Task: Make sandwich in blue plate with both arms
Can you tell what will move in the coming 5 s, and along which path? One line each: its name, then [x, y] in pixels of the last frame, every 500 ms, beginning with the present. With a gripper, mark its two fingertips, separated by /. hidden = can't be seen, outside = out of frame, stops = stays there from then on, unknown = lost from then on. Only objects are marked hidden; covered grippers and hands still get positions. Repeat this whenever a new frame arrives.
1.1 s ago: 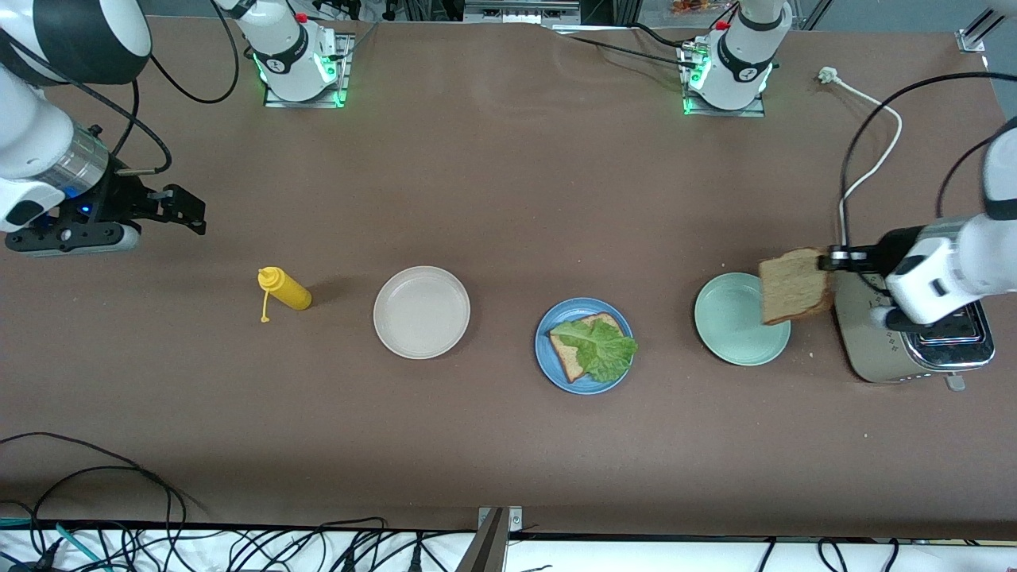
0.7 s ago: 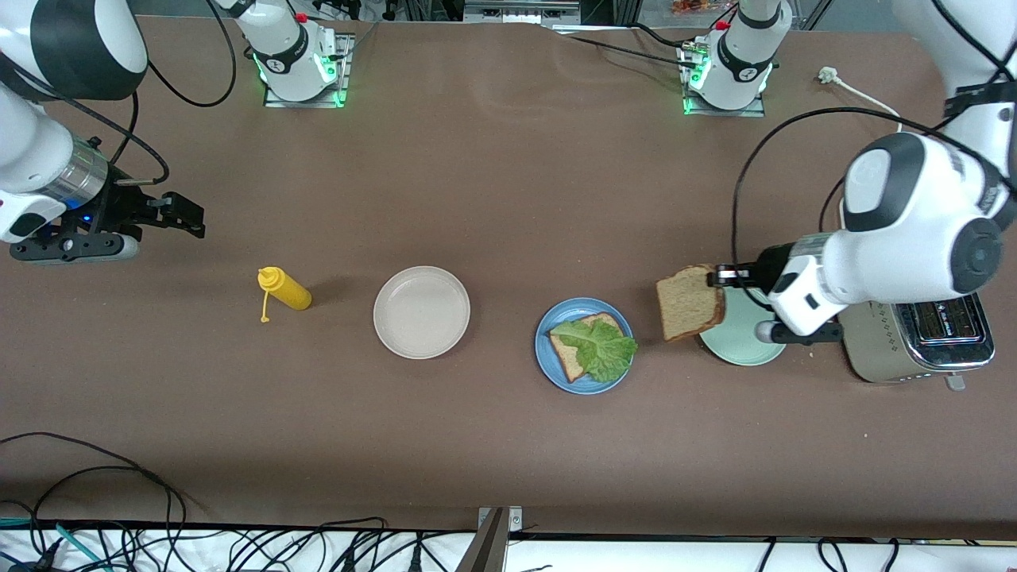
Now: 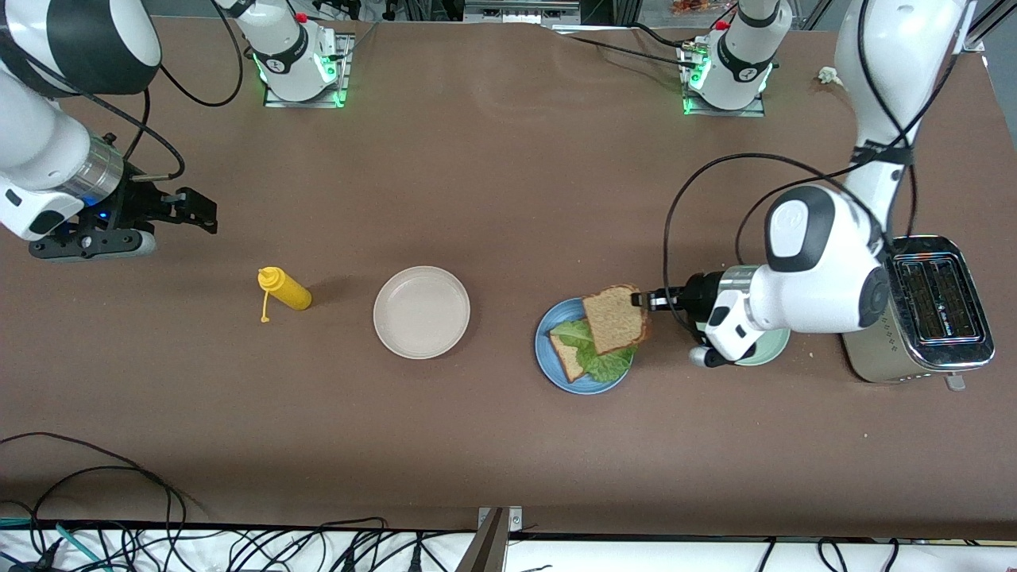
top bread slice: [615, 319] [578, 322] [575, 332] [584, 338] stops
robot's left gripper: [633, 298]/[636, 297] [596, 302]/[599, 302] [599, 314]/[601, 314] [613, 324]/[617, 324] [619, 330]/[636, 328] [631, 334]/[661, 332] [680, 309]/[721, 317] [744, 303]/[792, 310] [804, 274]/[860, 280] [862, 200]/[928, 202] [868, 178]/[934, 176]
robot's right gripper: [153, 233]/[211, 229] [167, 229]/[227, 224] [155, 228]/[215, 224] [161, 228]/[221, 224] [161, 228]/[220, 224] [160, 228]/[220, 225] [151, 229]/[210, 227] [134, 231]/[194, 231] [123, 230]/[184, 230] stops

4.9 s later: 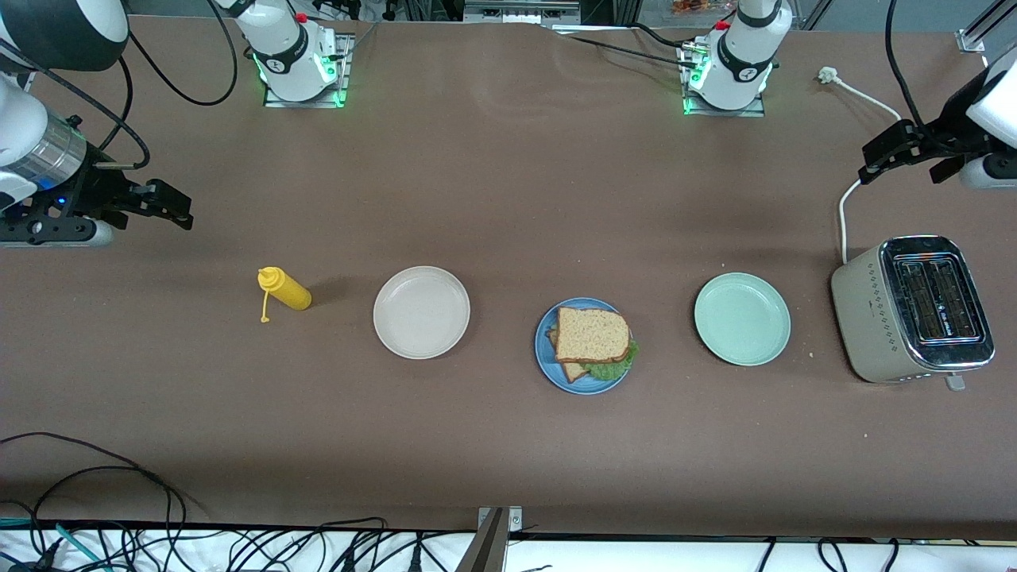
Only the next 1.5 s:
robot's left gripper: [864, 178]/[930, 177] [882, 167]/[948, 163] stops

